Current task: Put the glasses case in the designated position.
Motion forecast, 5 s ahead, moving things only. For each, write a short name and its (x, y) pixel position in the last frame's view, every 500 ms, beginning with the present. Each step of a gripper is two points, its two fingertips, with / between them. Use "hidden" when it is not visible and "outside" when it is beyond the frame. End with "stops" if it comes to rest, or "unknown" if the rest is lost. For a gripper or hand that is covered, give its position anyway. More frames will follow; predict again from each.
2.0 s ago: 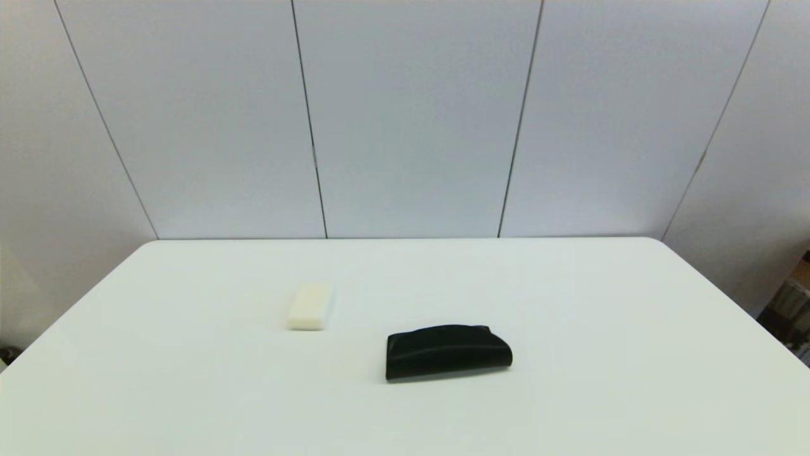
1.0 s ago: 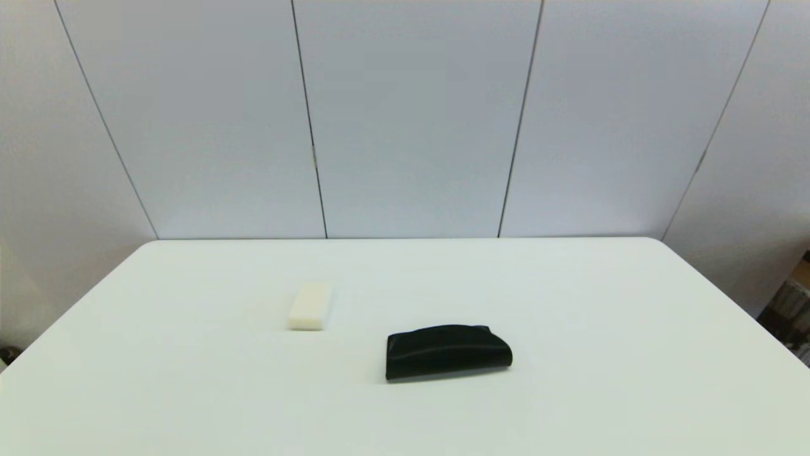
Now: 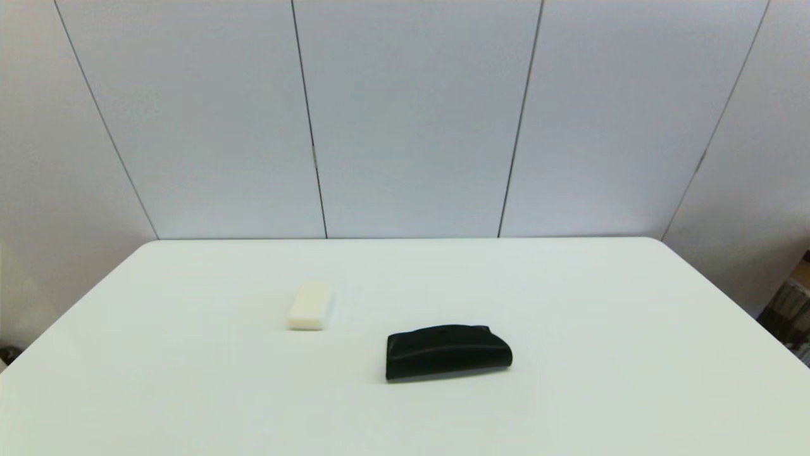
robot's left gripper: outside outside outside outside outside/(23, 443) outside/(52, 321) (156, 268)/(178, 345) (257, 291)/(275, 366) (309, 304)/(328, 369) (367, 309)/(384, 375) (404, 301)/(423, 359)

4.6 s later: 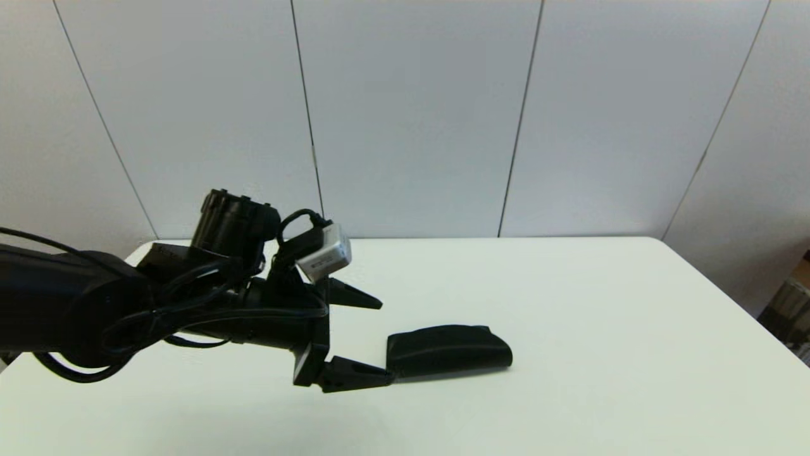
black glasses case: (447, 352) (447, 352) (447, 352) (447, 352) (447, 352) (446, 350) (444, 346) (415, 244) (311, 221) (247, 267) (234, 305)
robot's left gripper: (378, 304)/(396, 370) (407, 298)/(428, 353) (410, 312)/(435, 360) (414, 322)/(438, 371) (416, 324)/(440, 373) (419, 330)/(435, 359) (420, 323)/(431, 343) (388, 236)/(401, 243) (279, 206)/(294, 208) (221, 264)/(235, 267) (212, 295)/(226, 299)

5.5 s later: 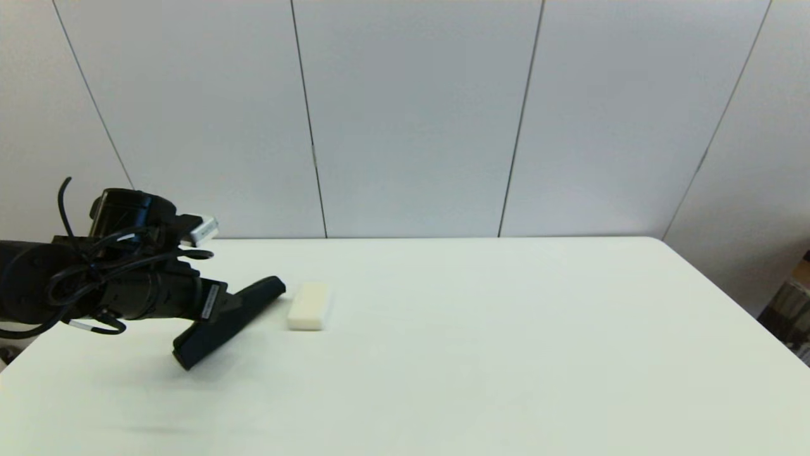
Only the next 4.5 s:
robot's left gripper: (201, 293)/(235, 301) (170, 269)/(223, 279) (74, 304)/(154, 312) outside/(51, 381) outside outside outside stops

